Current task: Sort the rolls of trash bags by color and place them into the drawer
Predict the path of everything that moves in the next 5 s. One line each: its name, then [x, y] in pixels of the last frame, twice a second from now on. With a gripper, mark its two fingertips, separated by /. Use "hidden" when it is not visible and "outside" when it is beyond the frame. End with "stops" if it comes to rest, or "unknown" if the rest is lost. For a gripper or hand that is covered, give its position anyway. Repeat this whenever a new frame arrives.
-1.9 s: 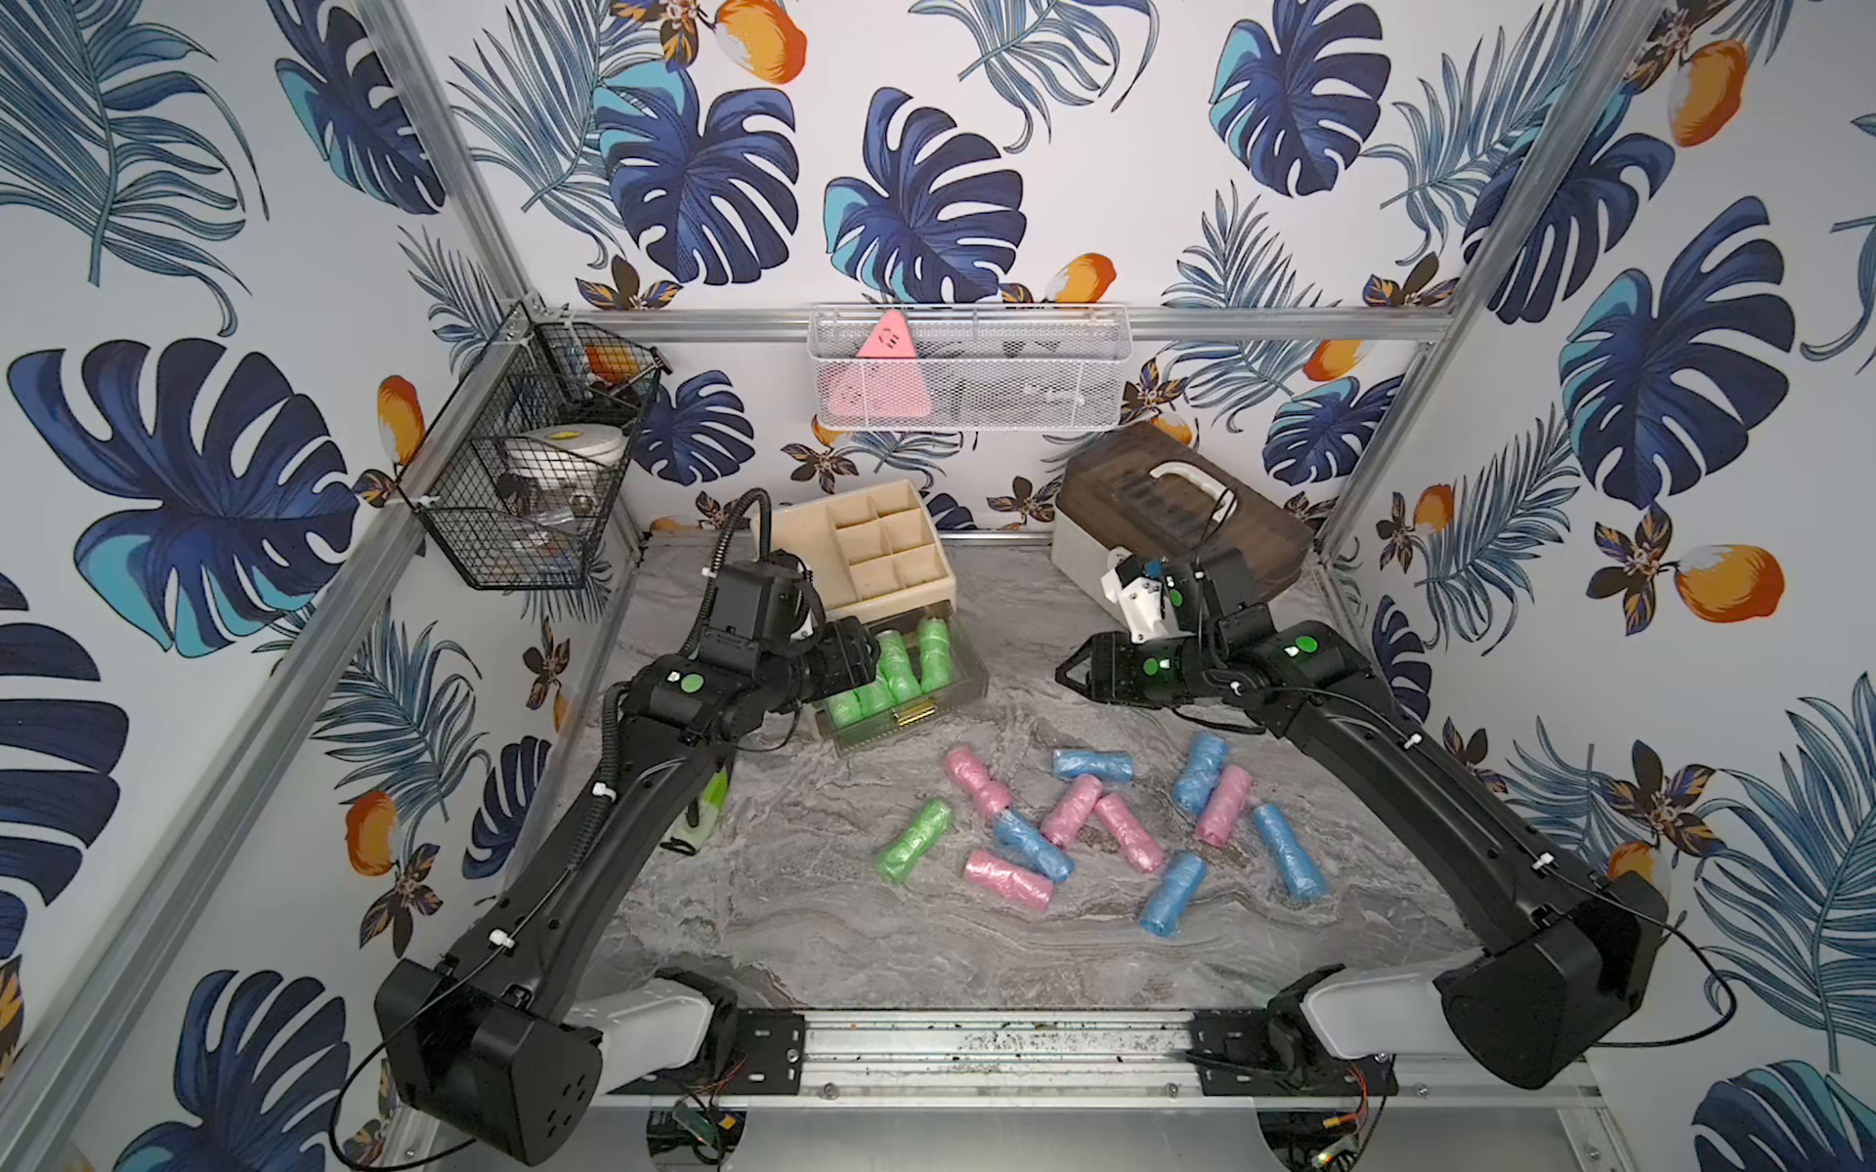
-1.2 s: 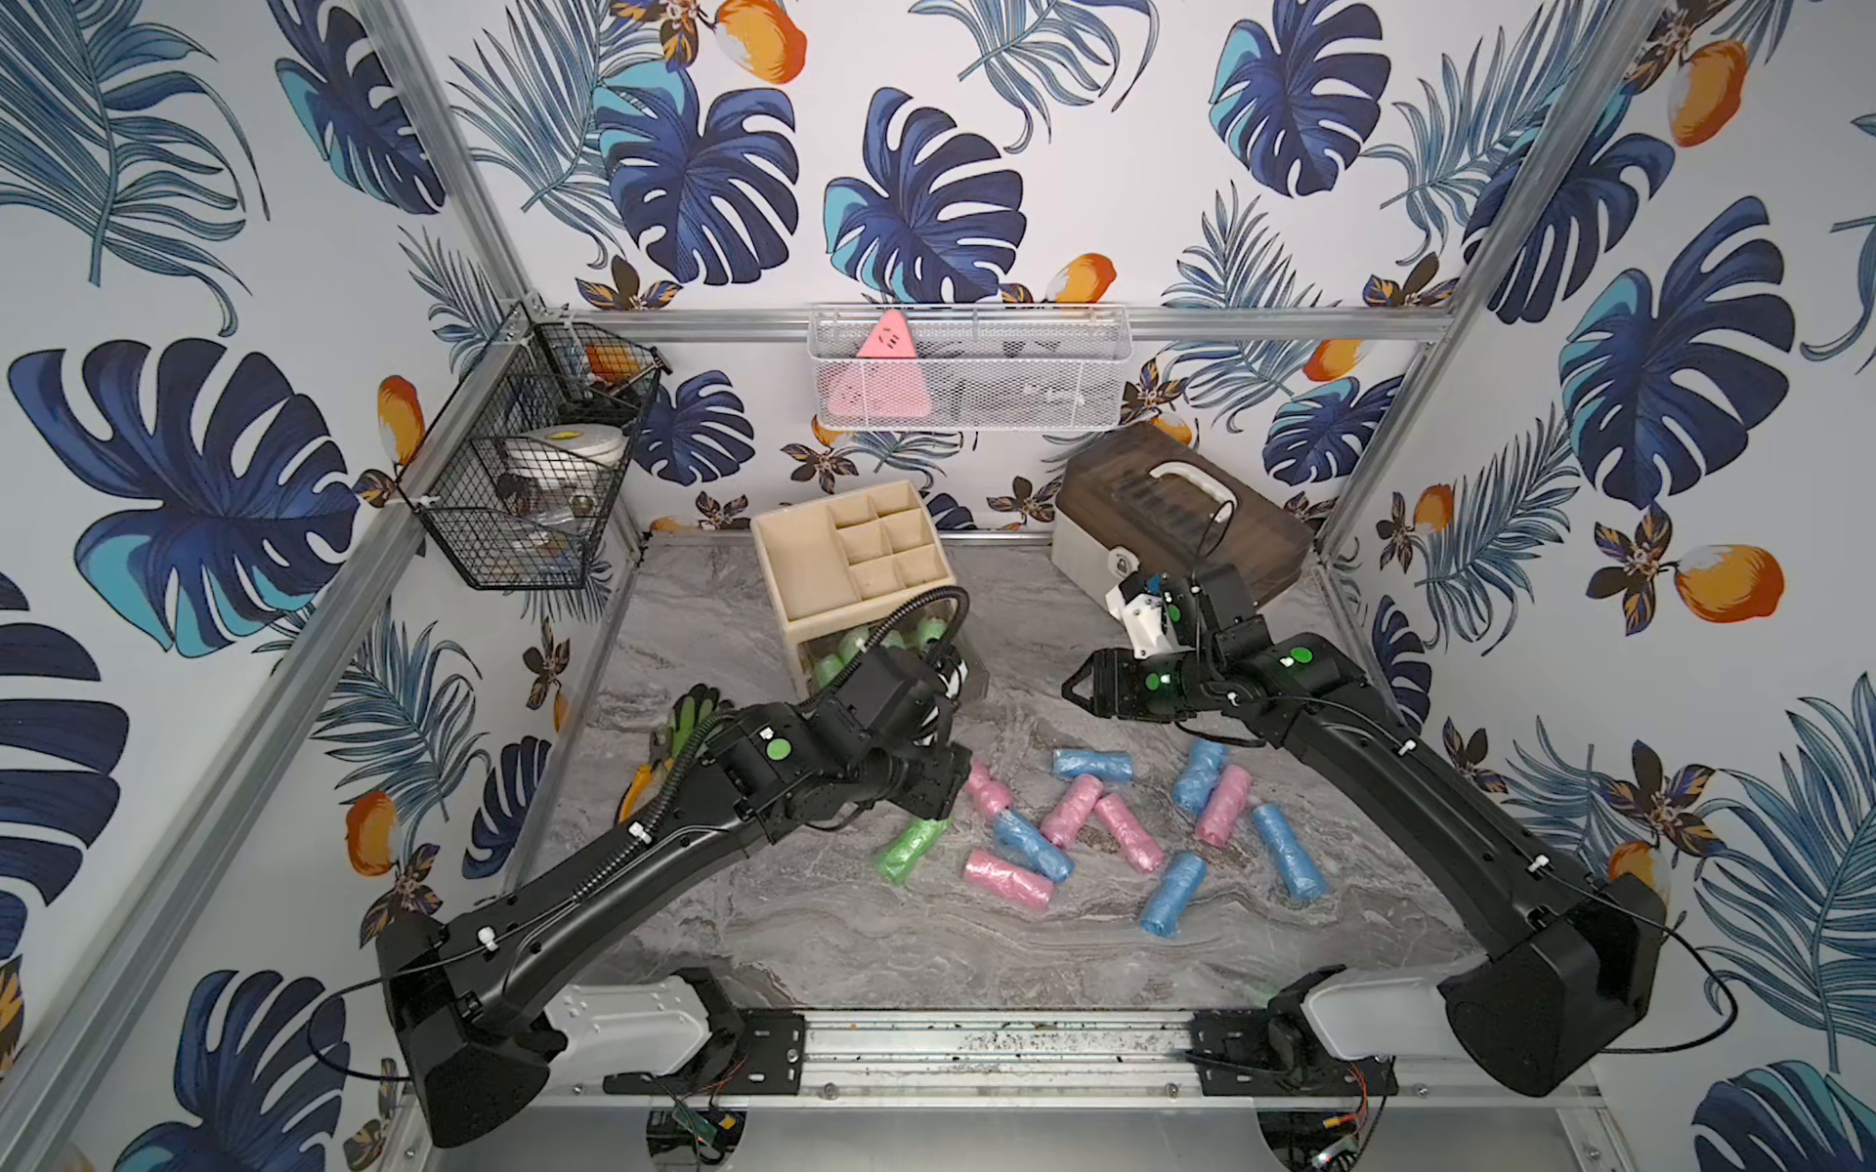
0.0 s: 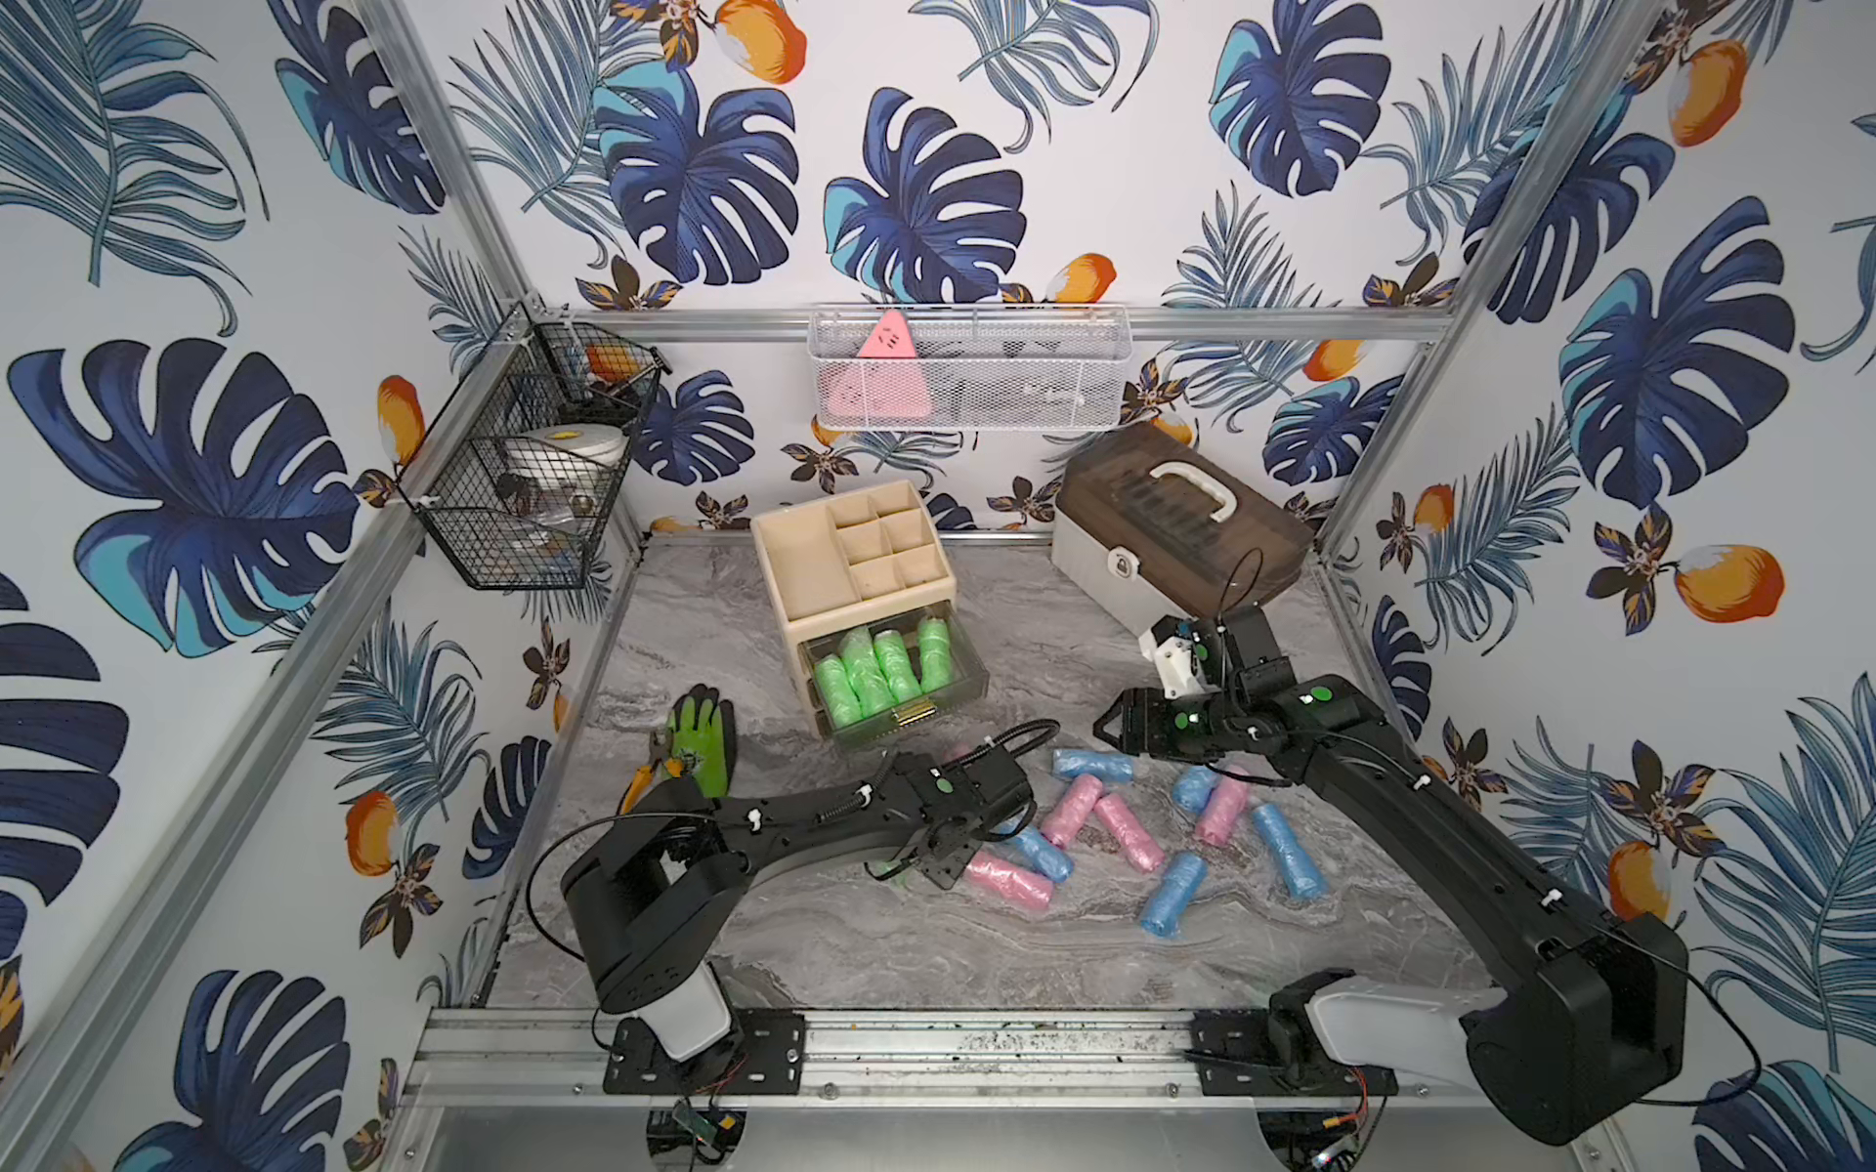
green trash bag roll: [915, 838] [915, 838] [937, 838] [964, 811] [949, 696] [905, 646] [902, 641] [913, 652] stops
robot's left gripper: [905, 827]/[940, 855] [907, 832]/[935, 855] [923, 837]/[942, 850] [969, 815]/[990, 828] [951, 677]/[976, 682] [904, 645]/[924, 639] [893, 647]/[920, 635] [868, 629]/[911, 613] [769, 579]/[834, 568] [734, 588]/[796, 577] [746, 594]/[801, 585]
robot's right gripper: [1096, 730]/[1132, 736] [1096, 728]/[1131, 735] [1098, 723]/[1133, 729] [1097, 710]/[1130, 717] [1090, 690]/[1122, 697] [1085, 688]/[1116, 695] [1083, 684]/[1113, 692] [1063, 664]/[1083, 669] [938, 689]/[947, 688] [895, 666]/[900, 666] [901, 659]/[906, 658]

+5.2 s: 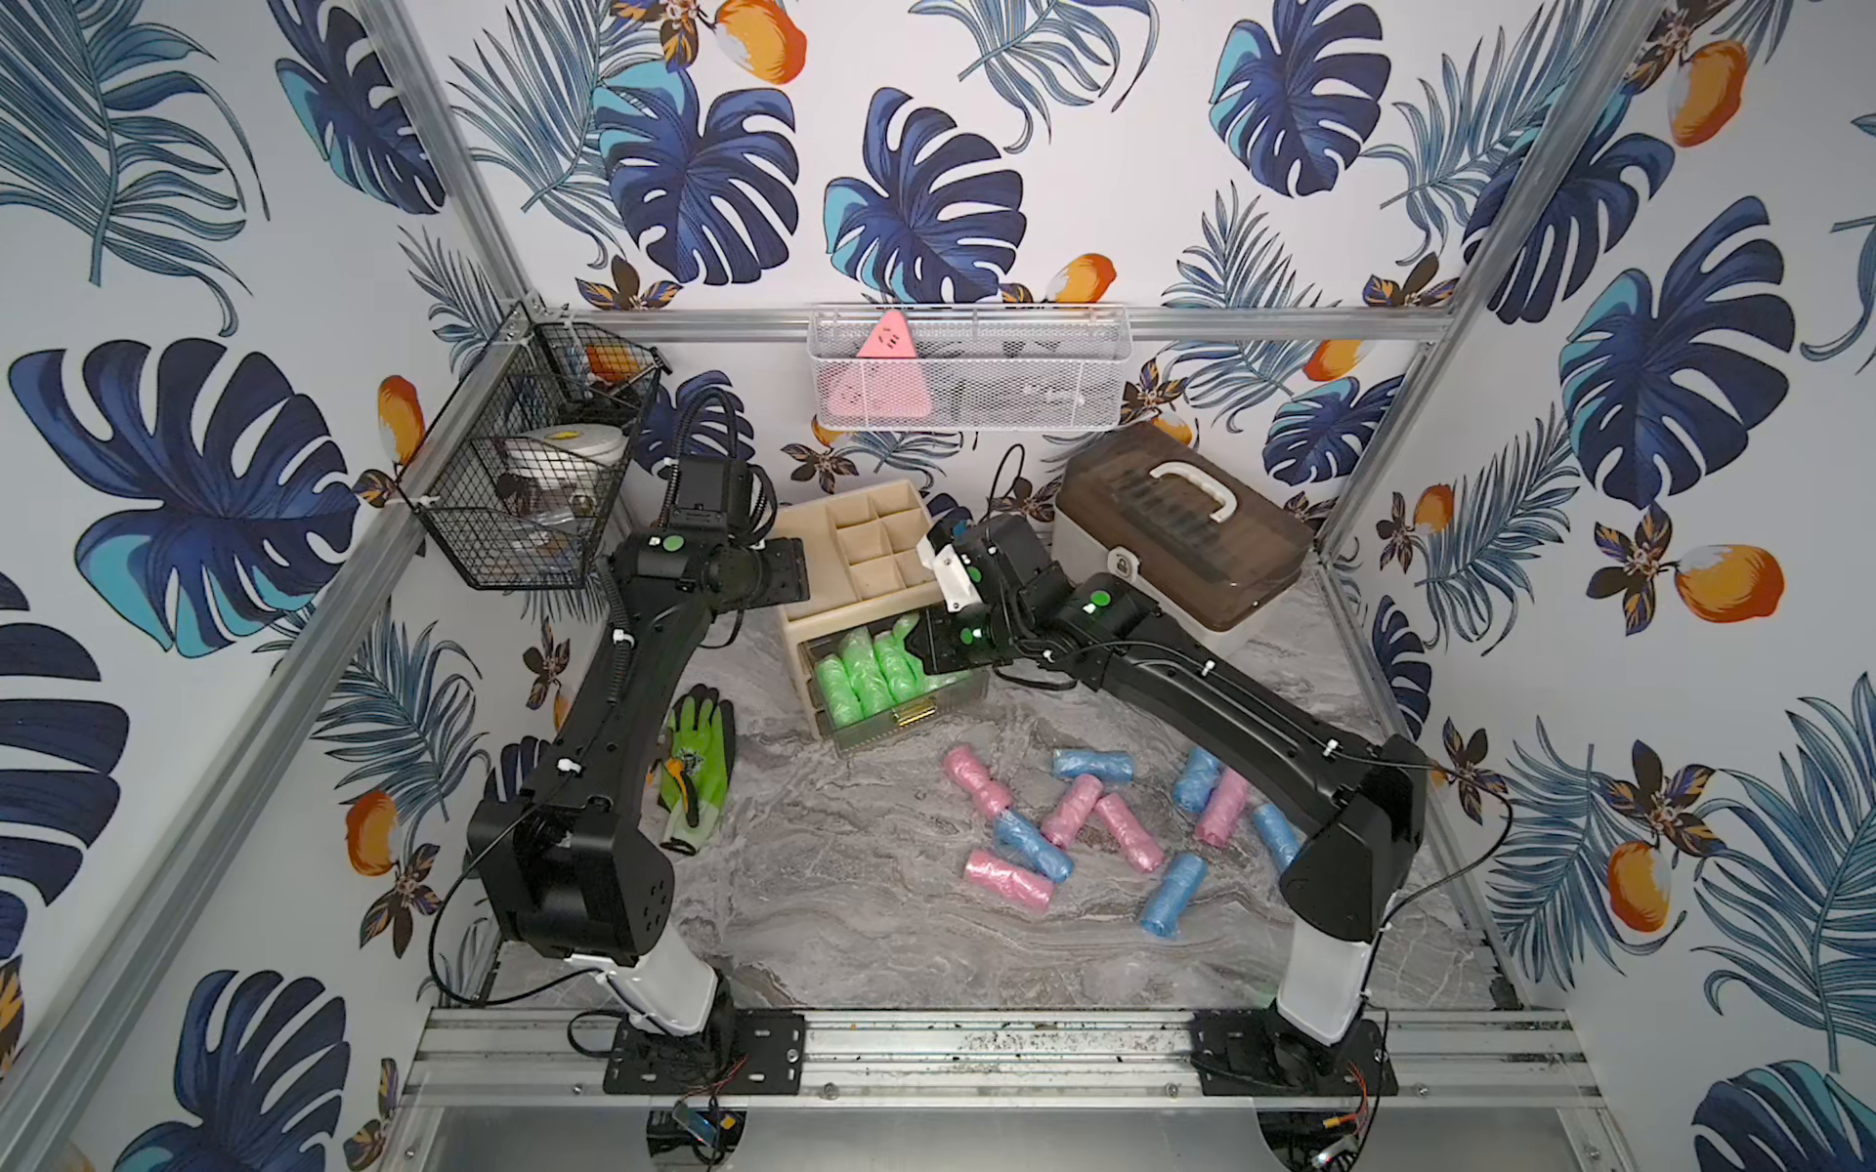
green trash bag roll: [915, 653] [918, 653] [918, 653] [918, 653] [918, 653] [915, 650] [903, 639] [897, 624] [879, 612] stops
translucent drawer with green rolls: [894, 677] [894, 677] [894, 677] [894, 677] [894, 677] [891, 674] [879, 665] [871, 653] [856, 639] stops
robot's left gripper: [748, 583]/[802, 575] [749, 546]/[786, 541] [813, 538]/[857, 538] [832, 550]/[867, 551] [836, 546]/[864, 548] [840, 546]/[866, 546] [841, 542]/[866, 543] [841, 542]/[866, 543] [838, 529]/[862, 530] [825, 534]/[863, 536] [765, 541]/[823, 543]
robot's right gripper: [906, 645]/[912, 644] [945, 682]/[952, 680] [937, 711]/[944, 709] [932, 727]/[938, 725] [918, 721]/[924, 719] [916, 710]/[923, 708] [901, 691]/[907, 689] [895, 662]/[902, 660] [868, 643]/[874, 643] [885, 648]/[898, 648] [903, 592]/[939, 593]

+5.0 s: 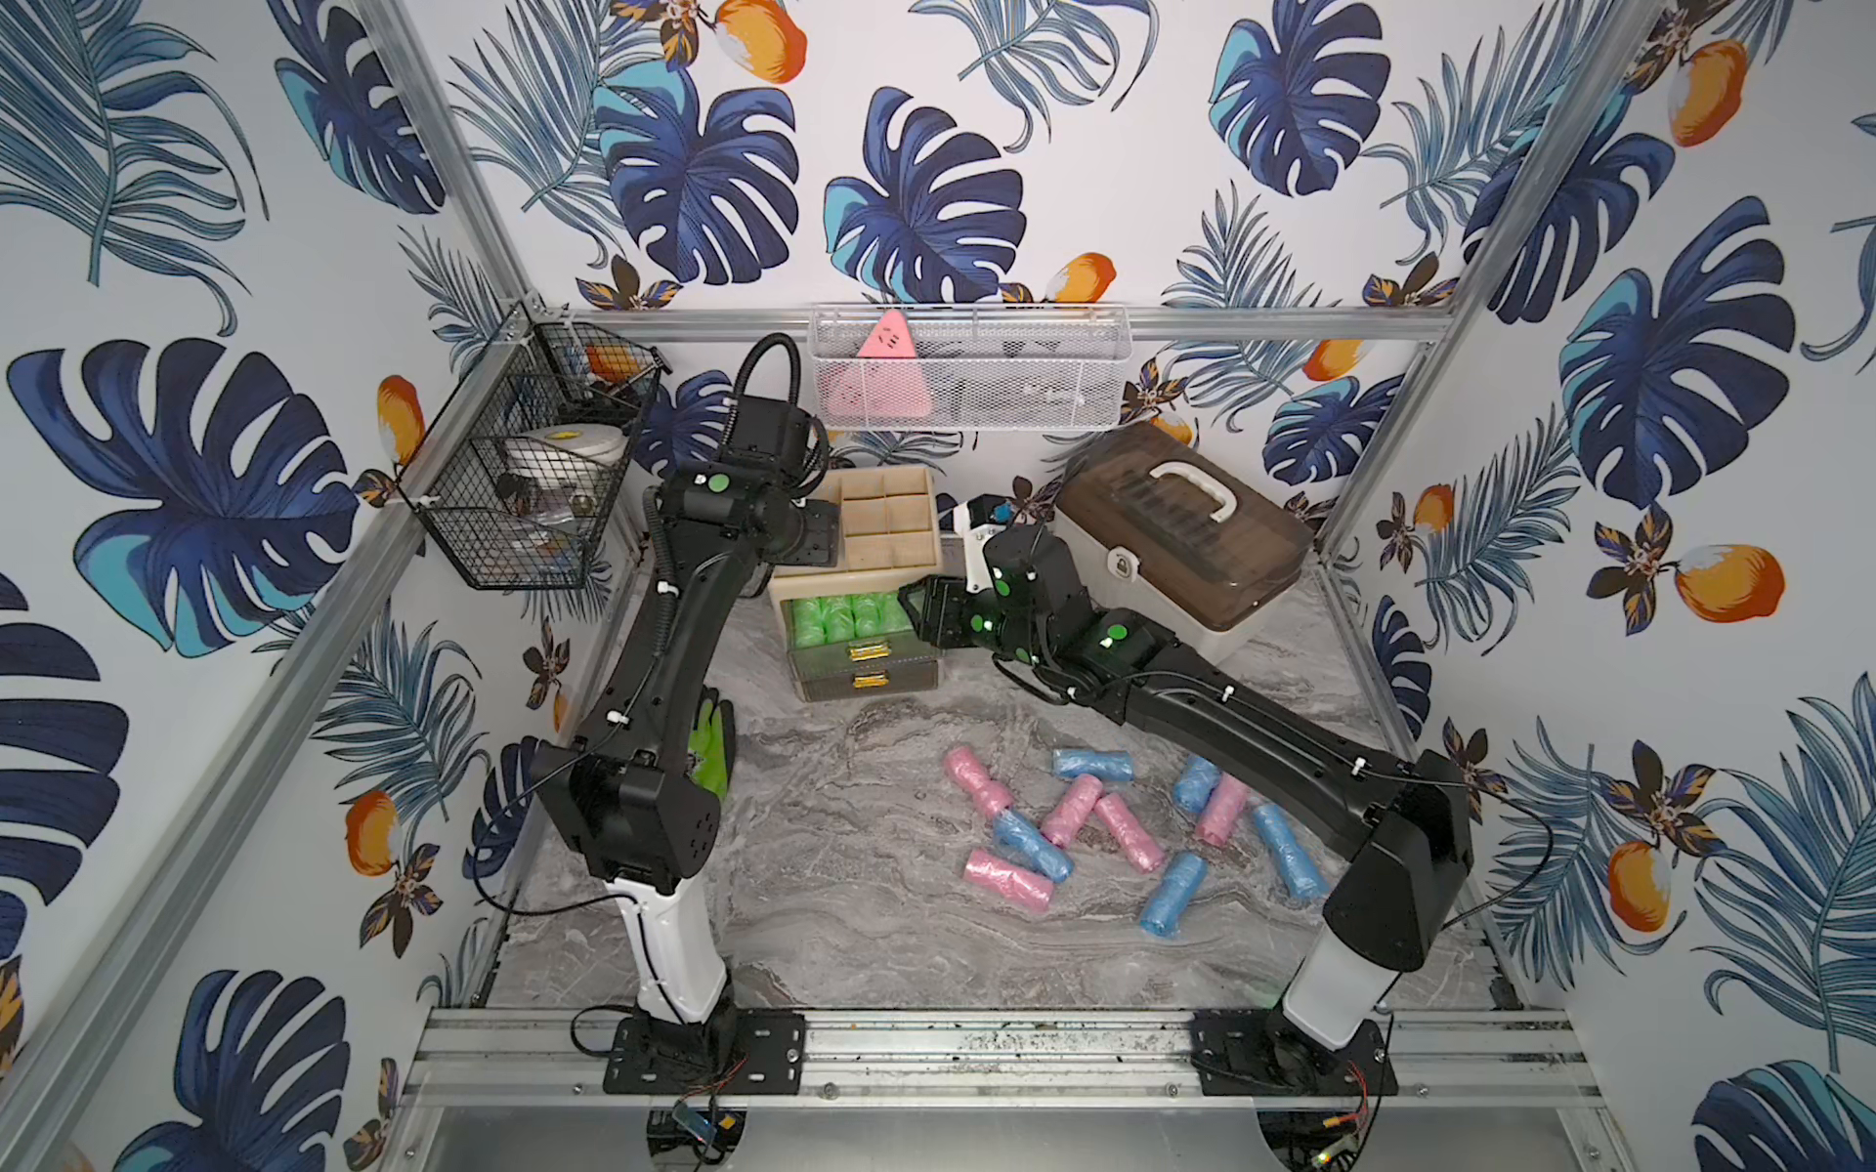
robot's left gripper: [766, 541]/[823, 543] [743, 562]/[795, 561] [768, 562]/[794, 561] [777, 568]/[791, 567] [776, 595]/[792, 594] [750, 599]/[798, 595] [799, 554]/[851, 556] stops
robot's right gripper: [902, 592]/[939, 593] [927, 547]/[952, 551] [918, 547]/[933, 549] [931, 551]/[939, 551] [934, 569]/[942, 569] [936, 567]/[943, 567] [923, 554]/[959, 552] [955, 604]/[980, 601] [905, 738]/[910, 735] [851, 728]/[855, 726] [836, 711]/[837, 710]

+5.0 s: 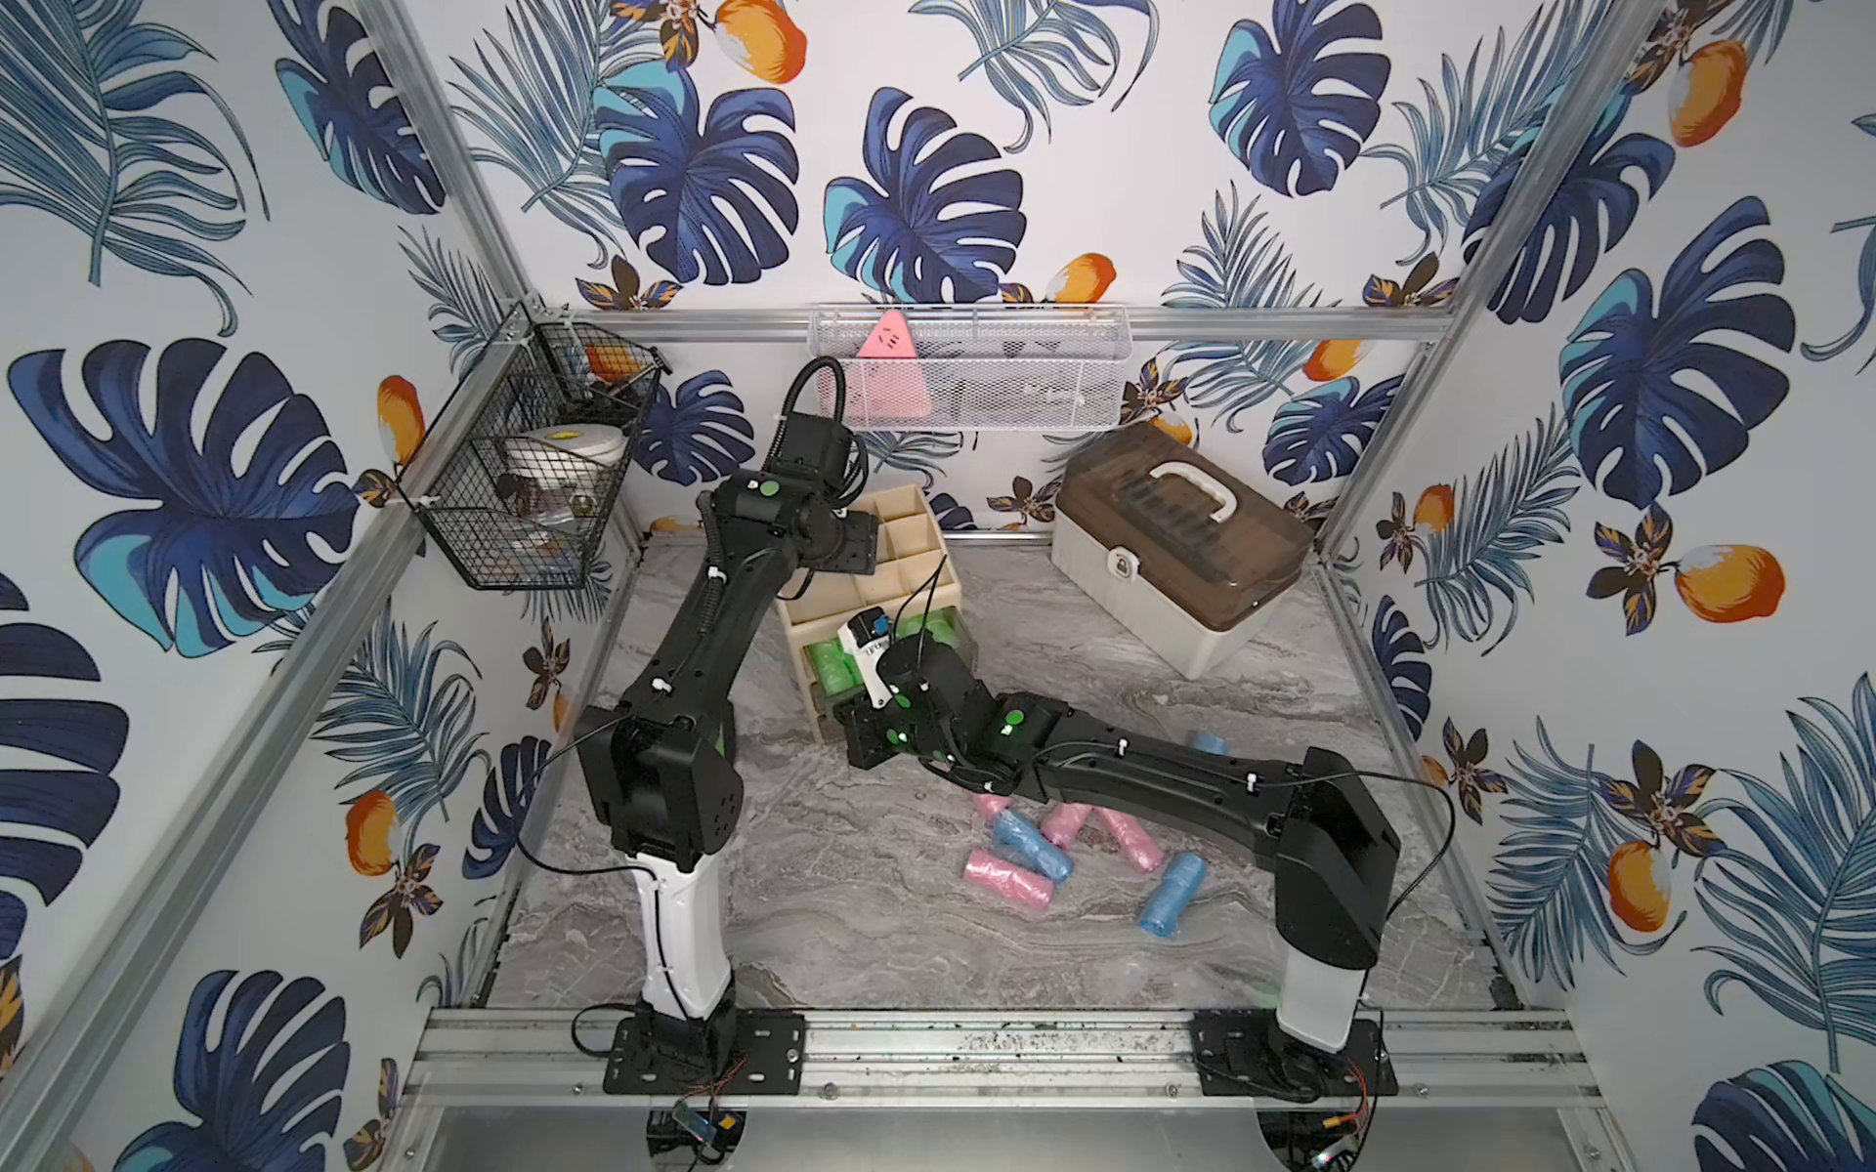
translucent drawer with green rolls: [885, 656] [880, 648] [876, 644] [873, 642] [873, 642] [871, 624] [868, 612] stops
robot's left gripper: [812, 551]/[866, 554] [816, 553]/[867, 556] [817, 551]/[868, 553] [817, 551]/[868, 553] [818, 552]/[869, 553] [820, 552]/[869, 553] [818, 551]/[869, 553] [806, 539]/[864, 539] [755, 634]/[821, 626] [748, 689]/[812, 675] [749, 702]/[813, 688]
robot's right gripper: [836, 711]/[837, 710] [818, 694]/[818, 694] [825, 681]/[825, 681] [891, 669]/[892, 668] [890, 669]/[891, 669] [887, 650]/[888, 650] [884, 651]/[885, 651] [902, 685]/[921, 689] [889, 697]/[904, 710] [890, 678]/[899, 692] [889, 664]/[896, 678]

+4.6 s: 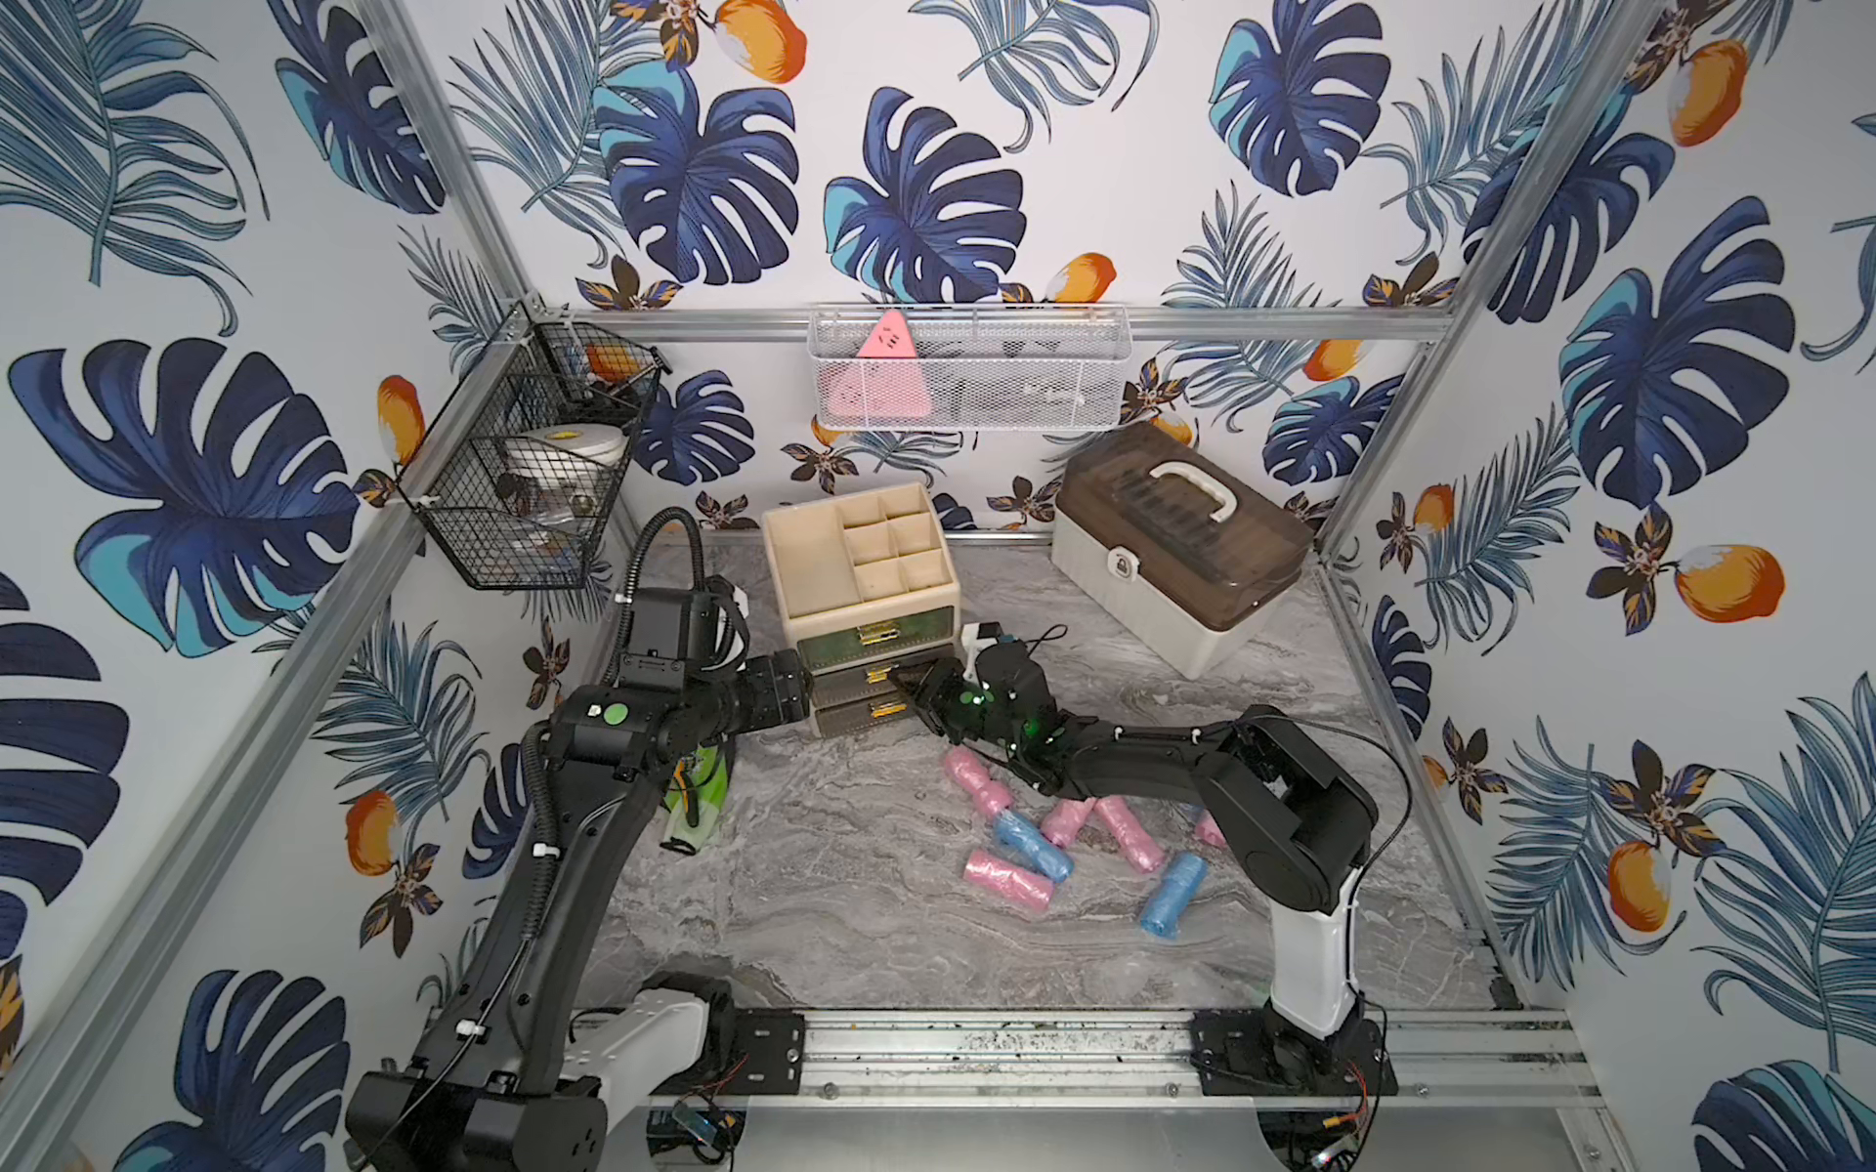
translucent gray drawer: [873, 662] [871, 655] [875, 639] [876, 636] [885, 646] [897, 660] [910, 679] [915, 687] stops
robot's left gripper: [748, 695]/[812, 681] [749, 703]/[813, 689] [751, 708]/[814, 693] [740, 668]/[808, 652] [731, 558]/[798, 548] [735, 557]/[800, 549] [742, 563]/[800, 556] [745, 566]/[801, 559] [747, 564]/[802, 557] [746, 560]/[802, 553] [751, 583]/[813, 571]
robot's right gripper: [891, 673]/[900, 687] [888, 661]/[894, 673] [900, 637]/[902, 642] [900, 634]/[903, 640] [908, 643]/[910, 648] [922, 666]/[924, 672] [940, 690]/[942, 695] [948, 701]/[950, 706] [956, 707]/[959, 713] [975, 705]/[992, 733] [1031, 718]/[1065, 730]

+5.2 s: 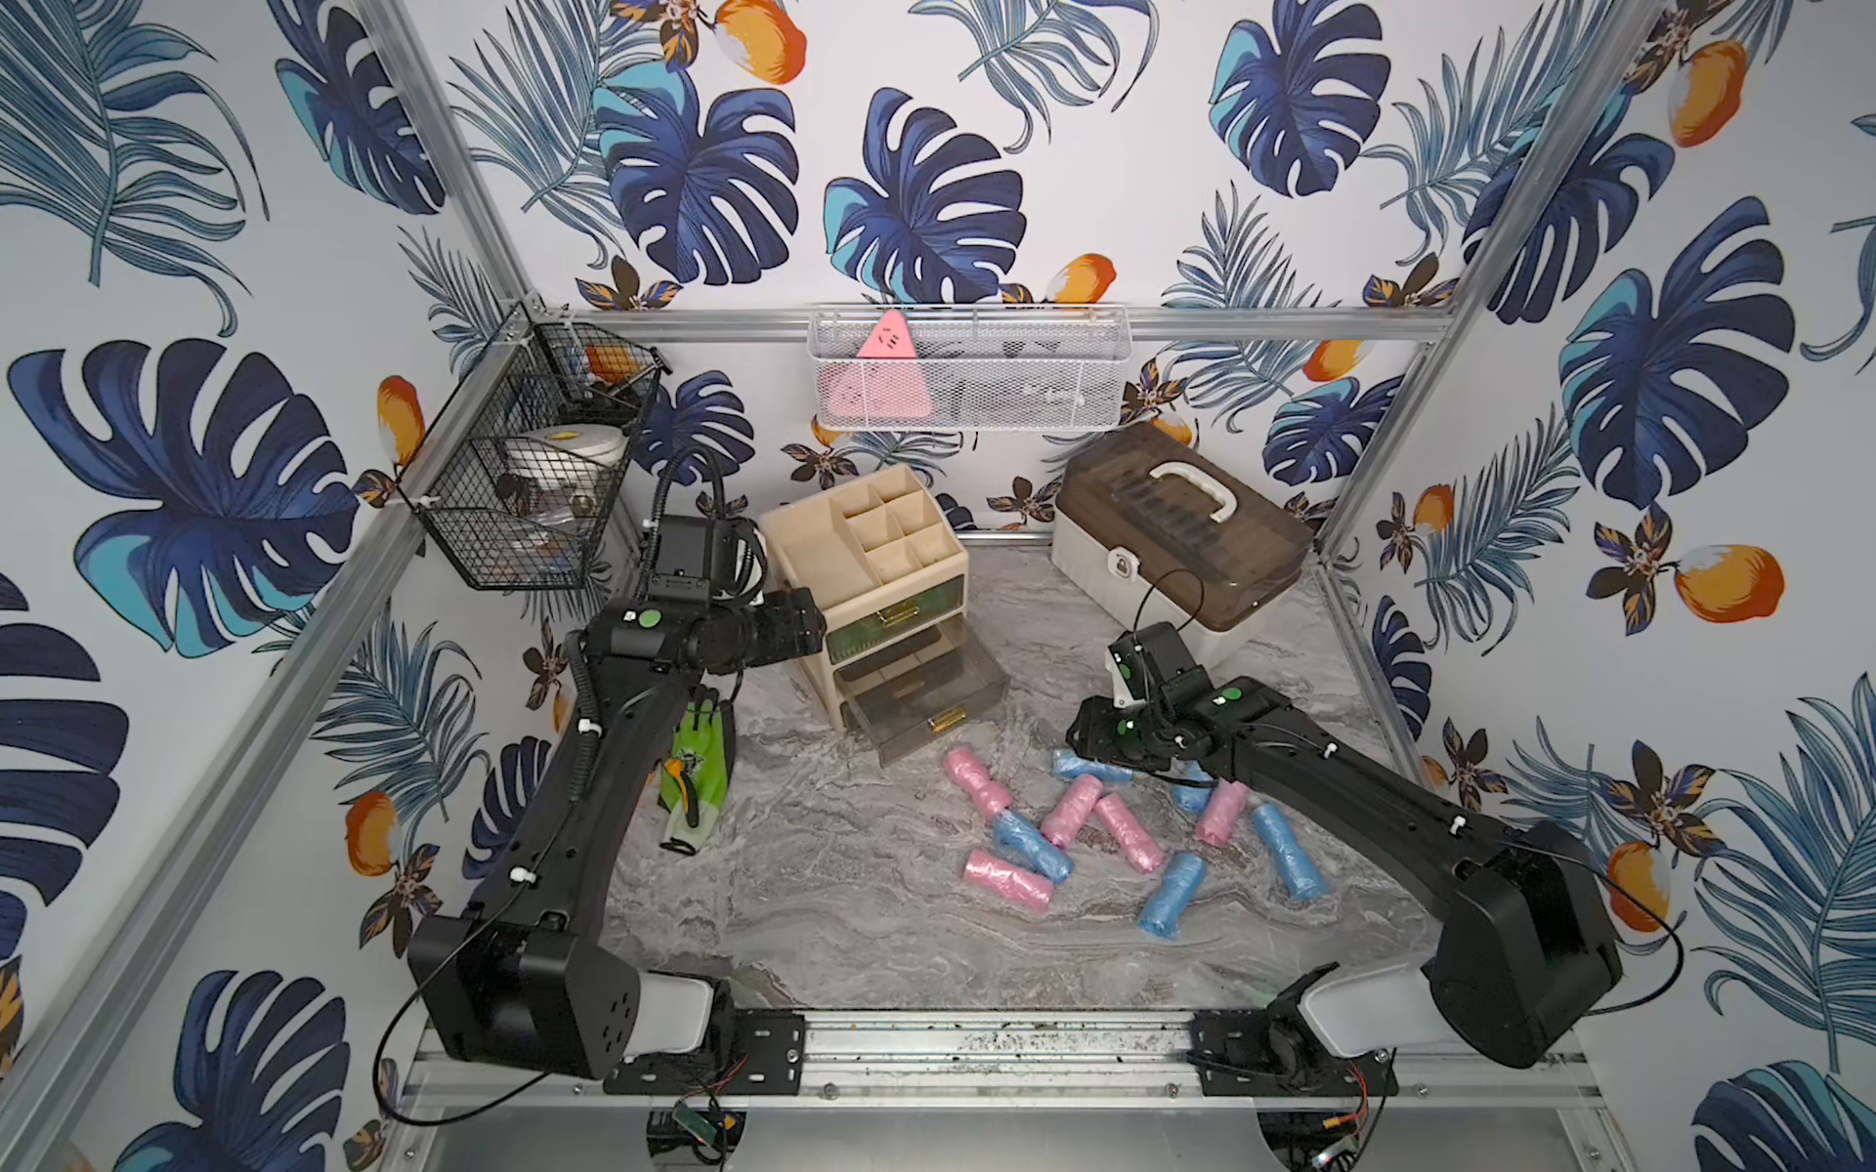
pink trash bag roll: [1129, 832] [1129, 832] [1118, 808] [1105, 776] [1063, 738] [979, 692] [915, 677] [887, 702] stops
robot's left gripper: [767, 639]/[825, 624] [782, 699]/[837, 682] stops
robot's right gripper: [1067, 738]/[1100, 746] [1101, 801]/[1143, 804] [1111, 836]/[1147, 837] [1118, 813]/[1127, 813] [1046, 720]/[1053, 721] [948, 662]/[954, 665] [918, 676]/[924, 679] [902, 670]/[927, 685] [952, 679]/[981, 685] [1039, 764]/[1071, 767] [1073, 827]/[1112, 832]

